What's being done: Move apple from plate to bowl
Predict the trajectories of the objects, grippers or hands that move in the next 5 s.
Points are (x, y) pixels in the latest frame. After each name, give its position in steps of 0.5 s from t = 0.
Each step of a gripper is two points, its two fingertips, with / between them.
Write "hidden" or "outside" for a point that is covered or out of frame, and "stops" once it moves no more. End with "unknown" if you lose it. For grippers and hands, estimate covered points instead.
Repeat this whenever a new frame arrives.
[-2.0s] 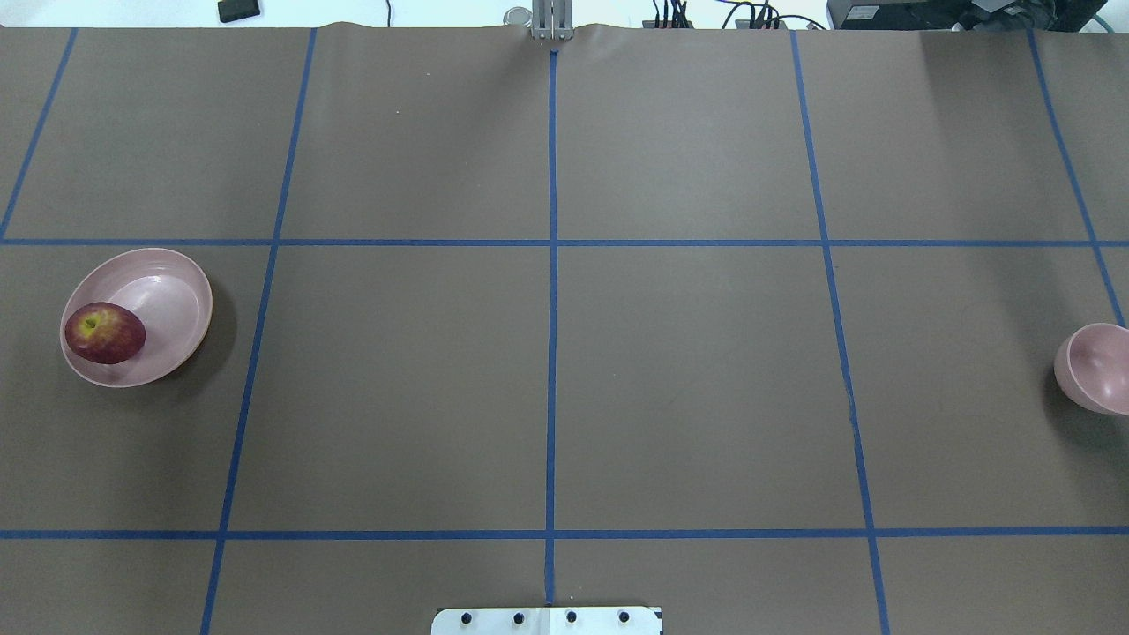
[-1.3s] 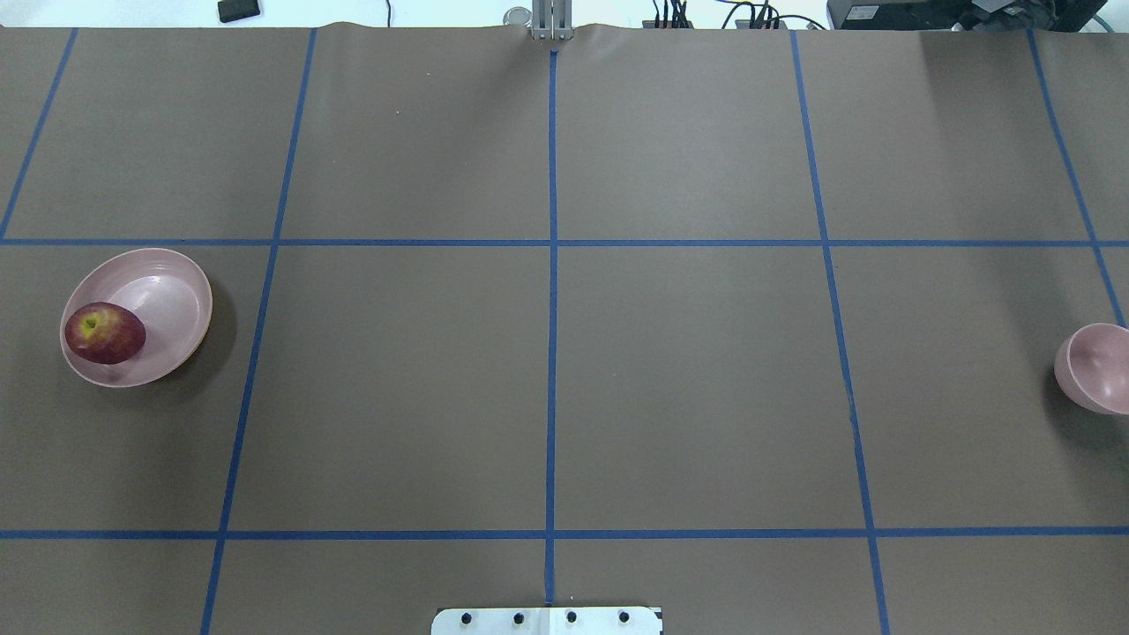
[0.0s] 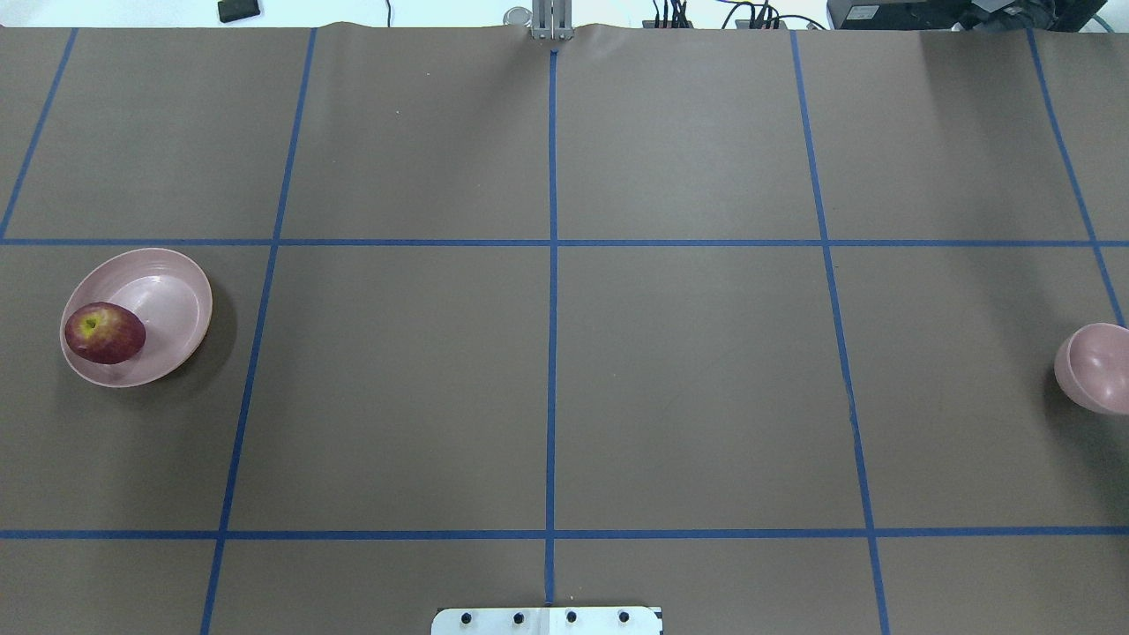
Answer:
small pink bowl: (1101, 369) (1101, 369) (1101, 369) (1101, 369) (1101, 369) (1094, 366) (1068, 325) (1023, 254) (946, 192) (873, 170) (834, 164)
robot's left gripper: outside outside outside outside outside outside outside outside/(6, 214) outside/(67, 277) (34, 315)/(104, 308) (52, 324)/(121, 318)
robot's right gripper: outside outside outside outside outside outside (1103, 335)/(1105, 335) (1057, 265)/(1059, 265) (971, 212)/(973, 213) (905, 197)/(907, 198) (868, 194)/(871, 196)

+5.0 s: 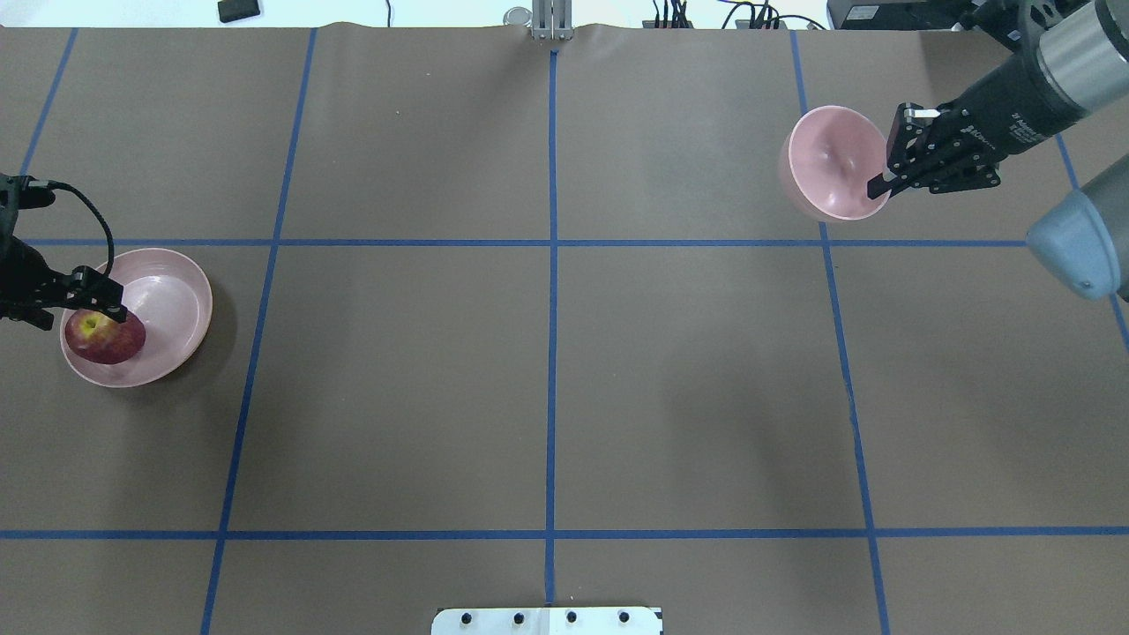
red apple: (104, 333) (112, 332) (120, 331) (134, 324) (187, 280) (230, 251) (247, 242) (256, 237) (309, 235) (429, 239) (533, 231)
small pink bowl: (834, 164) (788, 179) (741, 195) (690, 212) (614, 240) (564, 245) (550, 258) stops
robot's left gripper: (52, 324)/(121, 318) (67, 325)/(134, 319) (89, 332)/(149, 328) (110, 325)/(165, 319) (162, 281)/(222, 273) (205, 251)/(268, 242) (221, 243)/(284, 232) (231, 240)/(294, 226) (269, 239)/(332, 223) (409, 245)/(466, 223) (502, 238)/(556, 217)
robot's right gripper: (868, 194)/(871, 196) (827, 199)/(830, 200) (797, 214)/(799, 215) (725, 238)/(728, 239) (656, 258)/(659, 259) (602, 258)/(605, 259) (591, 270)/(594, 270) (590, 276)/(594, 277) (575, 260)/(614, 268) (604, 194)/(666, 214) (693, 167)/(757, 182)

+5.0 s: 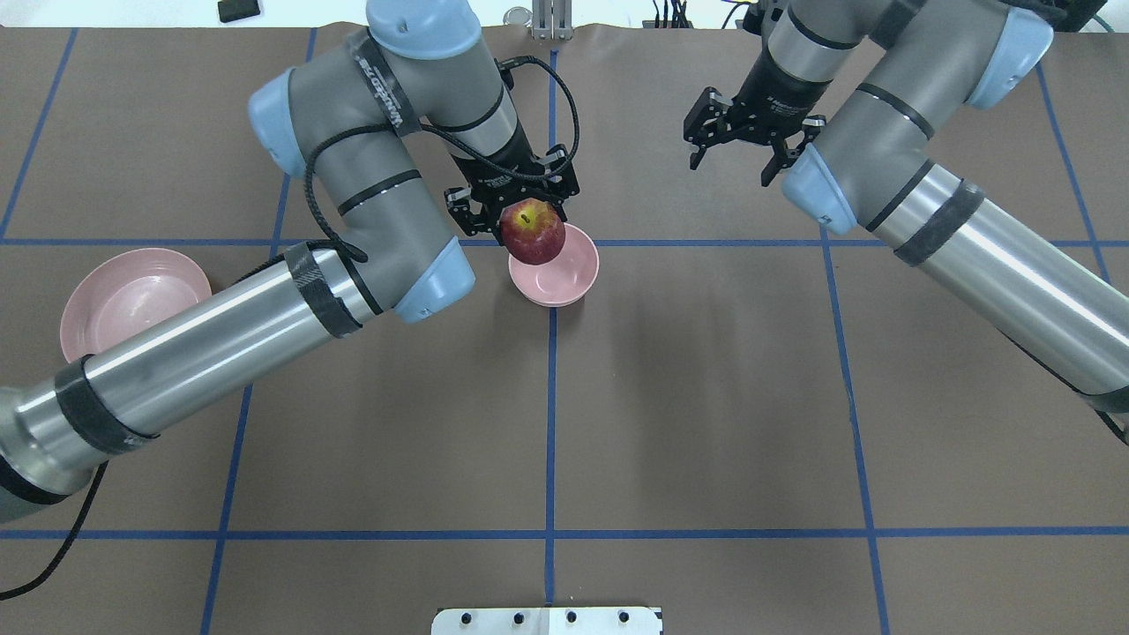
red apple: (533, 231) (546, 261) (554, 270) stops
robot's left gripper: (502, 238)/(556, 217) (519, 265)/(570, 248) (524, 273)/(579, 255) (523, 255)/(585, 233) (414, 198)/(482, 176) (163, 167)/(239, 159) outside outside outside outside outside
robot's right gripper: (693, 167)/(757, 182) (752, 156)/(817, 168) (773, 148)/(838, 159) (808, 147)/(874, 154) (851, 159)/(916, 159) (909, 164)/(977, 163) (1023, 158)/(1093, 151) outside outside outside outside

